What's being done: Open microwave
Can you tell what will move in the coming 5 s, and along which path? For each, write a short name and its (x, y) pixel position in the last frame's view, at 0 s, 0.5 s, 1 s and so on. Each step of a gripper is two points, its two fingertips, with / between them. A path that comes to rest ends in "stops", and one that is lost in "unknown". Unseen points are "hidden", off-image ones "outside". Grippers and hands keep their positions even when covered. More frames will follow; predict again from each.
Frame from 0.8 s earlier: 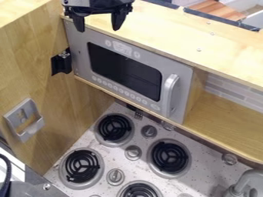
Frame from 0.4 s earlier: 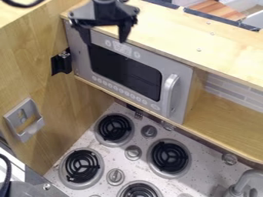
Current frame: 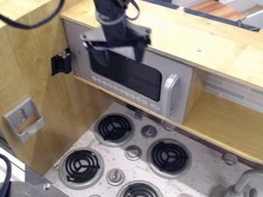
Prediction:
gray microwave door: (128, 72) (128, 72) (128, 72) (128, 72) (128, 72) (128, 72) (128, 72) (126, 74) (123, 79) (118, 83) (117, 83)
black robot gripper: (104, 66)/(139, 62) (119, 75)/(150, 75) (128, 82)/(158, 88) (143, 90)/(172, 98) (153, 89)/(181, 98) (156, 89)/(178, 97) (159, 90)/(176, 96) (157, 95)/(170, 100) (146, 103)/(160, 108) (131, 110)/(149, 116) (118, 109)/(148, 118)

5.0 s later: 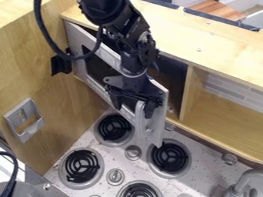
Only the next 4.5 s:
gray microwave door: (117, 83) (117, 83) (118, 83) (118, 83) (118, 83) (111, 87) (93, 95) (71, 103) (56, 106) (54, 106)
black robot gripper: (118, 109)/(148, 118) (107, 94)/(139, 102) (118, 80)/(152, 87) (150, 67)/(185, 75) (161, 76)/(193, 85) (145, 87)/(177, 95) (113, 94)/(146, 98) (79, 97)/(111, 97) (60, 99)/(93, 97) (58, 97)/(91, 95)

